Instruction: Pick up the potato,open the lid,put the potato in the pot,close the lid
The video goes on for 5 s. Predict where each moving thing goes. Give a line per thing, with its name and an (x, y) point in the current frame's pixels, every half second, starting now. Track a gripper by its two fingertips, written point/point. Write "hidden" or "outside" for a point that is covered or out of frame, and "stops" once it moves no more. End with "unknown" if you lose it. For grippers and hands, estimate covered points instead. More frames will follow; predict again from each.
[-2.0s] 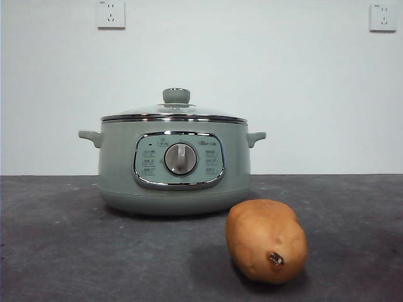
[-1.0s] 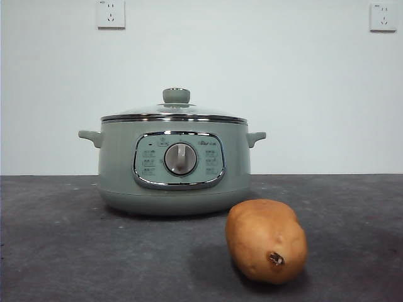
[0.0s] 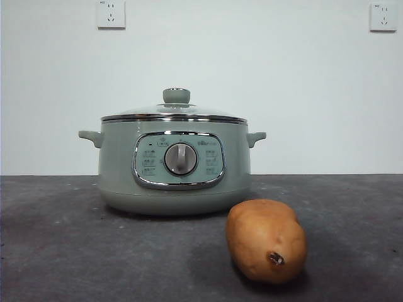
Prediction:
orange-brown potato: (266, 241) (266, 241) (266, 241) (266, 241) (266, 241) (266, 241) (269, 241) (282, 144) (307, 42) (316, 32) (317, 32)
left gripper: outside (17, 65)/(20, 59) (24, 47)/(27, 41) (19, 54)/(22, 48) (18, 63)/(22, 57) (20, 71)/(23, 65) (24, 68)/(27, 64) (74, 56)/(92, 26) (127, 71)/(160, 50) (149, 88)/(187, 80) (160, 99)/(196, 93)
right gripper: outside outside (370, 37)/(382, 48) (296, 60)/(359, 98) (242, 115)/(336, 152) (214, 194)/(318, 212) (219, 239)/(308, 237) (245, 146)/(321, 132) (274, 36)/(351, 26) (283, 24)/(360, 15) (284, 26)/(360, 16)

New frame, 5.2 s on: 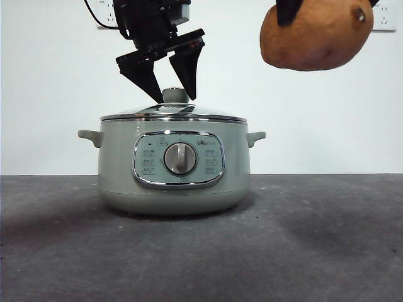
orange-brown potato: (317, 32) (309, 34) (248, 39) hidden hidden hidden hidden hidden hidden hidden hidden
glass lid with green knob: (174, 110) (173, 105) (140, 56) (105, 49) (71, 57) (76, 75) (100, 74) (141, 72) (168, 79) (170, 103) (174, 109)
left gripper: (162, 103)/(193, 99) (163, 92)/(189, 92) (131, 39)/(155, 41) (97, 32)/(121, 35) (65, 42)/(88, 43) (70, 60)/(93, 62) (93, 59)/(117, 61) (132, 55)/(157, 56) (158, 63)/(184, 63) (162, 89)/(188, 92) (164, 100)/(190, 100)
right gripper: (284, 26)/(360, 16) (278, 31)/(353, 19) (220, 34)/(280, 38) (183, 82)/(233, 90) (155, 141)/(199, 150) (146, 121)/(201, 133) (165, 0)/(206, 14) outside outside outside outside

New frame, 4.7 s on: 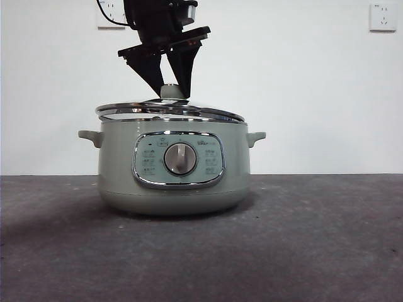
left gripper: (162, 98)/(188, 98) (165, 101)/(191, 101) (162, 104)/(198, 100) outside outside outside outside outside outside outside outside

